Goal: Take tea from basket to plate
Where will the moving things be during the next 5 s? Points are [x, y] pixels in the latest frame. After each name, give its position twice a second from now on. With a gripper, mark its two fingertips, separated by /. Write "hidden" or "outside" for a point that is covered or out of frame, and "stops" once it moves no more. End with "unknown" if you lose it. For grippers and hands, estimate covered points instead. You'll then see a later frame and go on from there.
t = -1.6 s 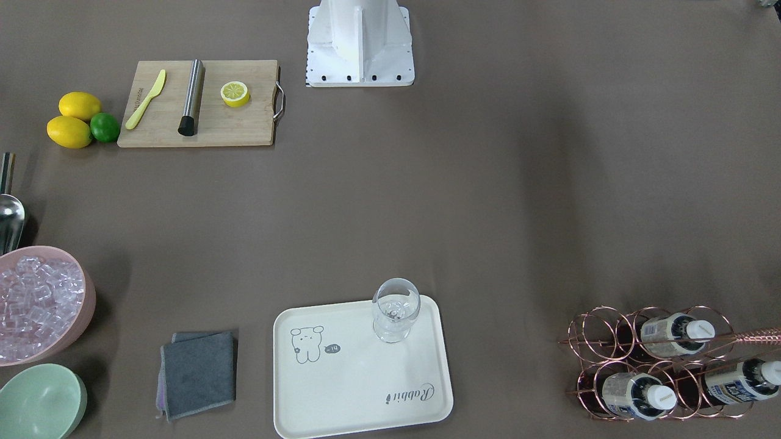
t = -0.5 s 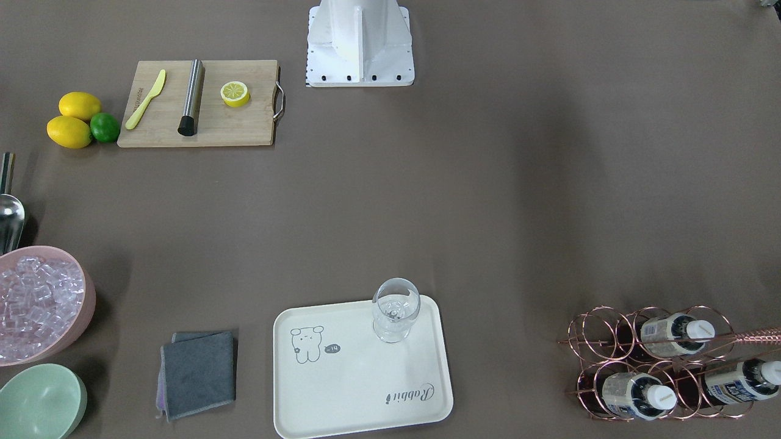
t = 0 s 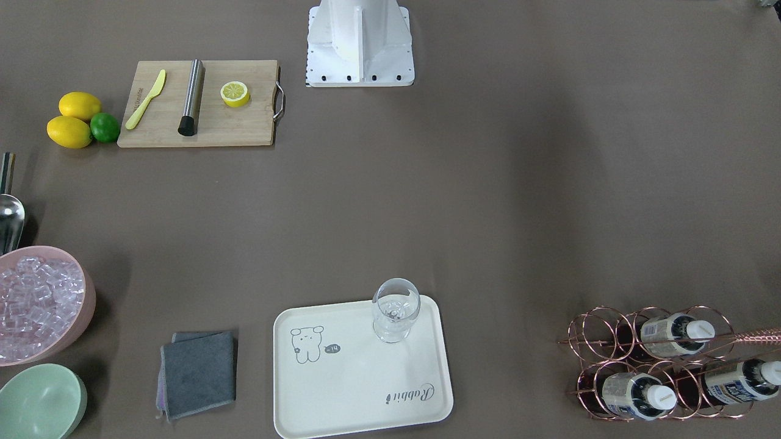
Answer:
tea bottle with white cap: [630, 394] [630, 394] [630, 394] [630, 394] [630, 394] [630, 394] [630, 394] [630, 394] [627, 391] [621, 385] [625, 373]
tea bottle with white cap: [665, 335] [665, 335] [665, 335] [665, 335] [665, 335] [665, 335] [665, 335] [665, 335] [665, 335] [666, 334] [678, 326]
robot's left gripper: outside outside outside outside outside outside [771, 309]/[770, 367] [755, 322]/[754, 353] [757, 324]/[755, 354] [761, 328]/[760, 353] [770, 335]/[769, 351]

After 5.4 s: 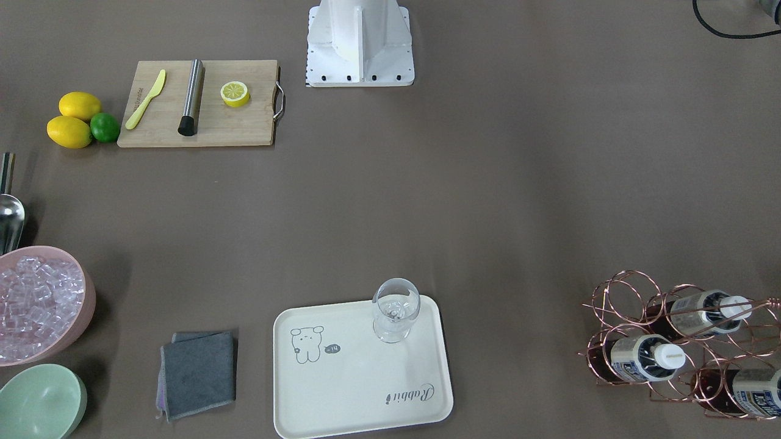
copper wire basket: [686, 341] [662, 280] [634, 226] [599, 186] [561, 170] [519, 179] [476, 182] [432, 181] [388, 181] [380, 167] [375, 153]
tea bottle with white cap: [633, 360] [611, 296] [583, 242] [546, 204] [507, 190] [467, 202] [426, 206] [385, 205] [344, 204] [336, 192] [331, 179]
tea bottle with white cap: [694, 315] [673, 253] [646, 199] [610, 159] [569, 145] [524, 158] [478, 162] [433, 159] [388, 156] [381, 145] [377, 134]
tea bottle with white cap: [754, 393] [730, 329] [700, 271] [662, 224] [622, 205] [579, 213] [535, 211] [489, 202] [444, 193] [435, 183] [429, 173]
robot's left gripper: outside [774, 214]/[776, 229] [729, 140]/[733, 153] [664, 105]/[667, 116] [593, 100]/[596, 110] [503, 105]/[505, 112] [461, 100]/[463, 106] [419, 94]/[421, 100] [388, 97]/[390, 103] [379, 99]/[381, 105] [373, 94]/[376, 100]

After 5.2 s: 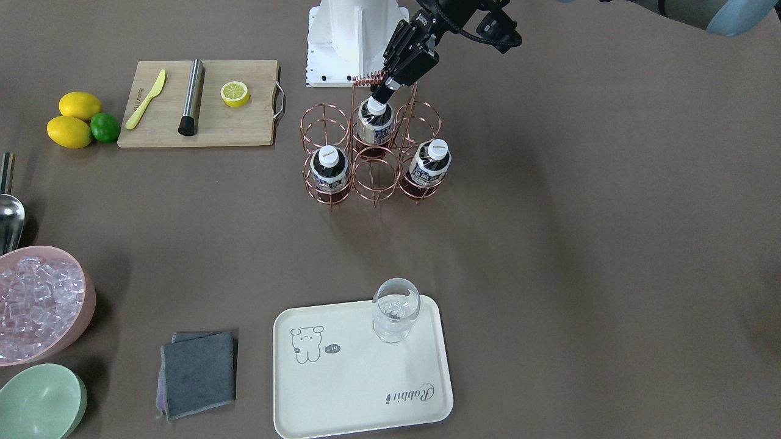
robot's right gripper: outside outside outside outside outside outside outside outside outside [93, 181]/[44, 169] [174, 192]/[126, 179]

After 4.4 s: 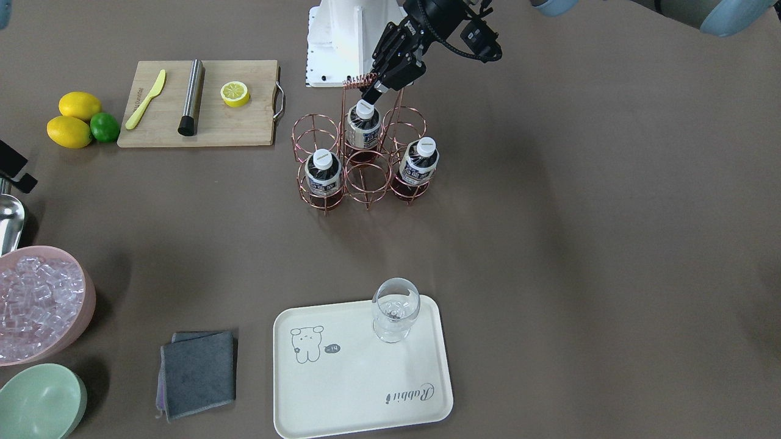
robot's right gripper: [83, 182]/[34, 170] [167, 190]/[119, 177] [243, 213]/[193, 198] [309, 200]/[256, 185] [339, 185]/[286, 172] [344, 181]/[295, 169] [334, 178]/[306, 171] [337, 175]/[309, 168] [338, 170]/[314, 165] [337, 167]/[319, 162] [330, 138]/[310, 134]

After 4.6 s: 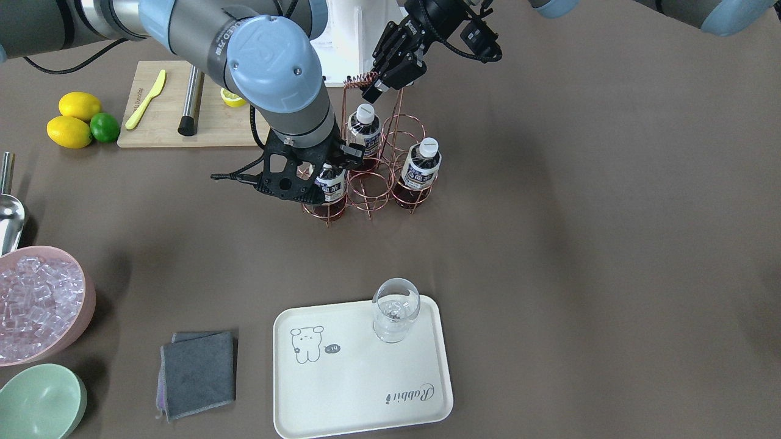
copper wire basket: [365, 160] [363, 160] [361, 161] [359, 161] [356, 161] [354, 162] [361, 159] [383, 148] [419, 145] [502, 166] [538, 178]
tea bottle with white cap: [330, 182] [324, 172] [318, 163] [312, 155] [310, 195] [308, 234] [307, 275] [308, 319] [309, 356] stops
tea bottle with white cap: [362, 137] [361, 137] [360, 137] [359, 138] [356, 140] [354, 141] [362, 140] [390, 130] [430, 129] [513, 158] [551, 167]
tea bottle with white cap: [419, 172] [416, 173] [414, 174] [412, 174] [410, 177] [407, 180] [412, 182] [430, 183] [462, 191] [541, 222] [576, 234]
robot's left gripper: [364, 94]/[366, 101] [364, 94]/[366, 101] [364, 93]/[366, 101] [363, 92]/[366, 99] [363, 89]/[365, 96] [364, 88]/[366, 95] [374, 88]/[376, 94] [397, 80]/[396, 85] [441, 85]/[438, 87] [538, 102]/[531, 101] [634, 118]/[626, 116]
robot's right gripper: [337, 166]/[318, 161] [329, 131]/[309, 127] [334, 107]/[313, 104] [323, 116]/[301, 112] [321, 171]/[298, 167] [314, 237]/[292, 233] [303, 281]/[280, 278] [305, 315]/[283, 313] [310, 339]/[288, 336] [313, 342]/[291, 340] [323, 341]/[286, 338]

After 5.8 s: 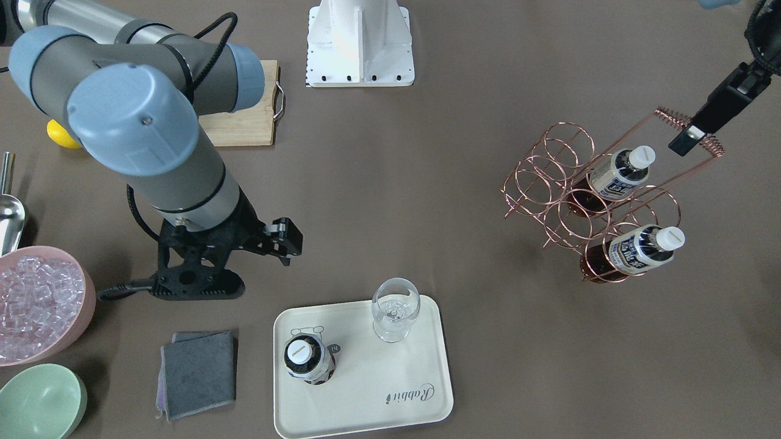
copper wire basket: [594, 198] [639, 239] [679, 278] [686, 297] [692, 316] [687, 332] [673, 338] [670, 335] [664, 341] [659, 347] [650, 353]
tea bottle with white cap: [610, 180] [654, 217] [694, 251] [700, 267] [707, 283] [700, 299] [682, 307] [677, 304] [670, 311] [664, 317] [650, 322]
tea bottle with white cap: [631, 254] [691, 293] [744, 328] [754, 333] [763, 337] [761, 344] [748, 348] [743, 344] [735, 349] [726, 354] [722, 360]
robot's left gripper: [680, 147]/[677, 151] [766, 195]/[769, 204] outside outside outside outside outside outside [773, 303]/outside [772, 304]/outside [766, 292]/outside
robot's right gripper: [289, 265]/[229, 266] [149, 220]/[90, 223] [25, 198]/outside outside outside outside outside outside outside outside outside

